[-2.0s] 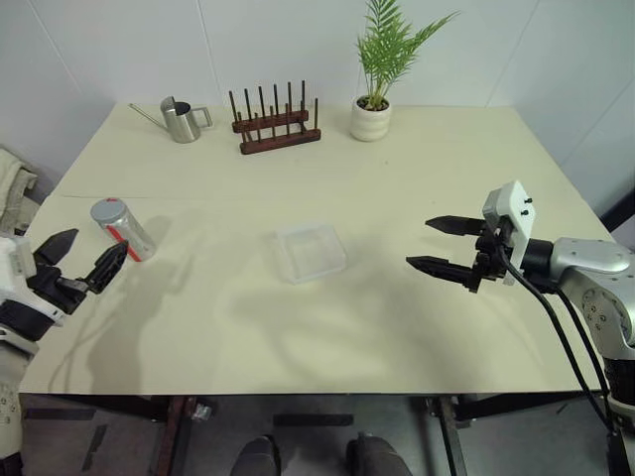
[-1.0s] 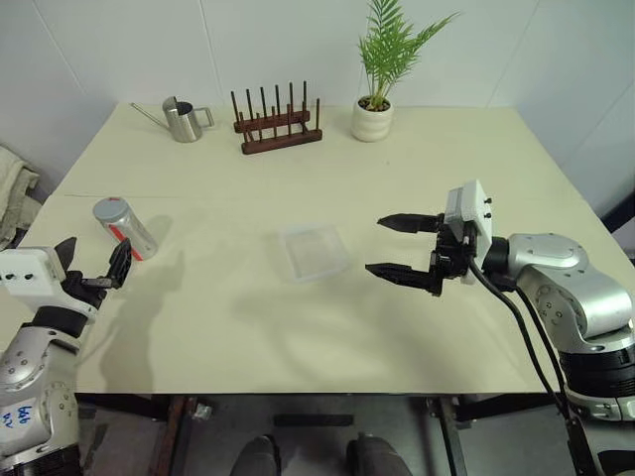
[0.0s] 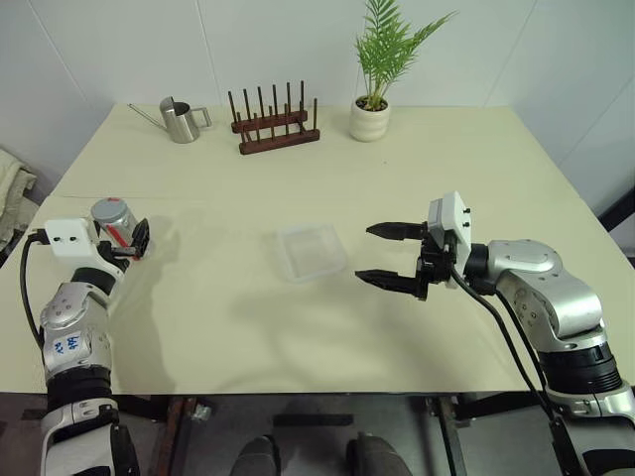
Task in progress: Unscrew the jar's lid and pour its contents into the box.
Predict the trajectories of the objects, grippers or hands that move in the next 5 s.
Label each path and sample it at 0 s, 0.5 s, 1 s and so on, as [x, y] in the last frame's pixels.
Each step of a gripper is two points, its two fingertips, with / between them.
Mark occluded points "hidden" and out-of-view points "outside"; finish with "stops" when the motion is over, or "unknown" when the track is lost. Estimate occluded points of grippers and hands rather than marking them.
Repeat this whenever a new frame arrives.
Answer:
silver jar with red stripe: [125, 232] [126, 232] [137, 229] [248, 219] [301, 239] [312, 249] [313, 248] [313, 247] [312, 255] [303, 270] [302, 269]
gray lid with red arrow: [109, 209] [110, 210] [120, 207] [238, 192] [296, 210] [310, 220] [312, 220] [312, 218] [310, 227] [299, 243] [298, 242]
left gripper: [97, 219]/[146, 218] [99, 215]/[150, 214] [111, 215]/[149, 213] [241, 197]/[263, 213] [301, 214]/[314, 239] [311, 220]/[319, 254] [312, 219]/[320, 254] [312, 218]/[321, 253] [312, 227]/[321, 261] [306, 241]/[316, 279] [304, 240]/[312, 280]
right gripper: [366, 229]/[354, 273] [367, 229]/[355, 273] [367, 224]/[354, 268] [353, 190]/[328, 235] [328, 177]/[288, 212] [322, 199]/[283, 235] [324, 201]/[284, 235] [317, 200]/[287, 227] [310, 209]/[286, 238] [290, 222]/[278, 264] [280, 220]/[267, 282]

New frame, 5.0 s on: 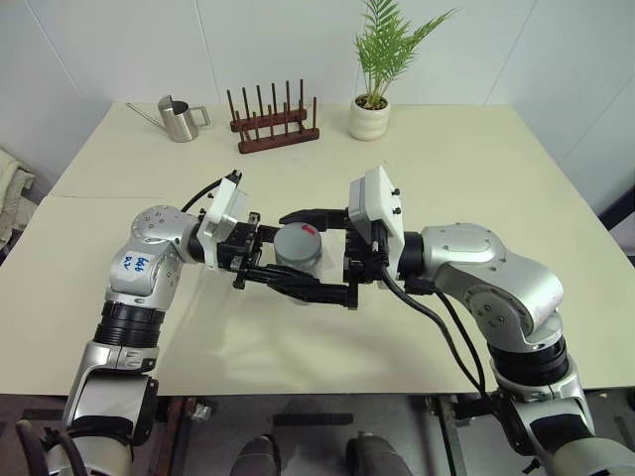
right gripper: [279, 220]/[266, 284] [274, 210]/[258, 271] [267, 201]/[250, 260] [294, 195]/[274, 251] [330, 188]/[307, 238] [332, 174]/[306, 222] [292, 174]/[263, 220] [279, 202]/[253, 248] [289, 205]/[264, 252] [298, 206]/[272, 254] [301, 208]/[277, 257]

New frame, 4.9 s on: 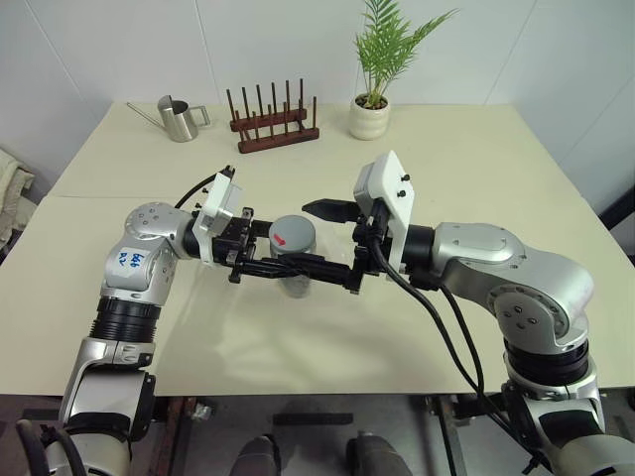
right gripper: [302, 207]/[277, 257] [299, 208]/[276, 257] [297, 209]/[275, 258] [295, 212]/[276, 252] [294, 212]/[277, 249] [290, 209]/[274, 246] [289, 207]/[274, 244] [289, 206]/[275, 244] [288, 205]/[277, 244] [286, 202]/[276, 241] [283, 200]/[274, 240]

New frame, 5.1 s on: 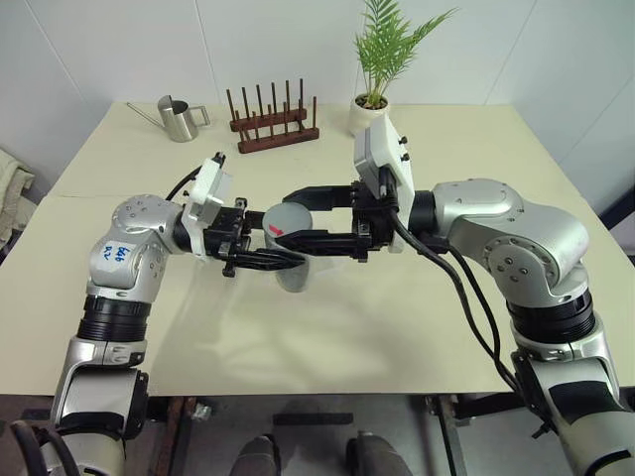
silver jar with red stripe: [290, 253] [293, 251] [293, 253] [294, 254] [315, 271] [299, 233] [281, 207] [269, 187] [276, 180] [306, 189] [328, 177]
gray lid with red arrow: [288, 222] [289, 218] [290, 220] [291, 222] [328, 148] [409, 156] [434, 207] [426, 244] [420, 267] [422, 267] [427, 268]
left gripper: [296, 223]/[306, 261] [297, 221]/[305, 260] [297, 222]/[305, 263] [298, 223]/[306, 264] [323, 247]/[330, 282] [306, 210]/[316, 240] [288, 184]/[300, 214] [274, 163]/[288, 196] [283, 165]/[295, 192] [317, 184]/[326, 192] [336, 184]/[344, 193]
right gripper: [282, 199]/[274, 240] [282, 195]/[277, 237] [282, 197]/[278, 240] [283, 199]/[279, 242] [330, 124]/[310, 162] [416, 140]/[389, 162] [444, 194]/[416, 210] [443, 226]/[410, 246] [437, 242]/[406, 272] [449, 247]/[421, 282] [450, 236]/[421, 273]

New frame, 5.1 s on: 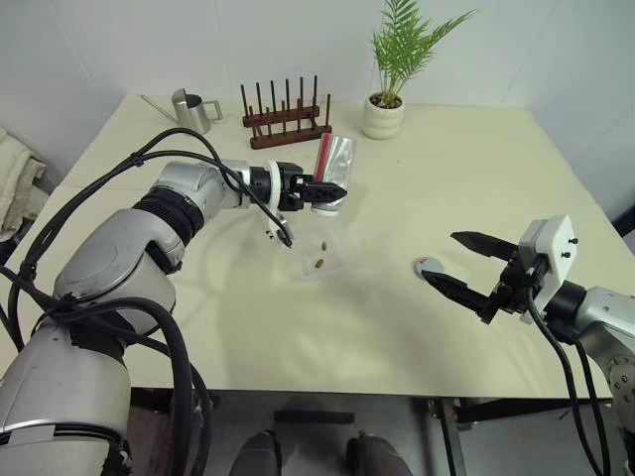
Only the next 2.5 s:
silver jar with red stripe: [332, 175] [320, 166] [265, 170] [244, 208] [237, 219] [236, 218]
left gripper: [339, 184]/[347, 193] [326, 172]/[336, 180] [259, 155]/[280, 169] [233, 191]/[260, 199] [224, 199]/[263, 216] [218, 202]/[260, 223]
right gripper: [450, 234]/[421, 272] [442, 230]/[415, 268] [432, 221]/[410, 260] [426, 223]/[408, 263] stops

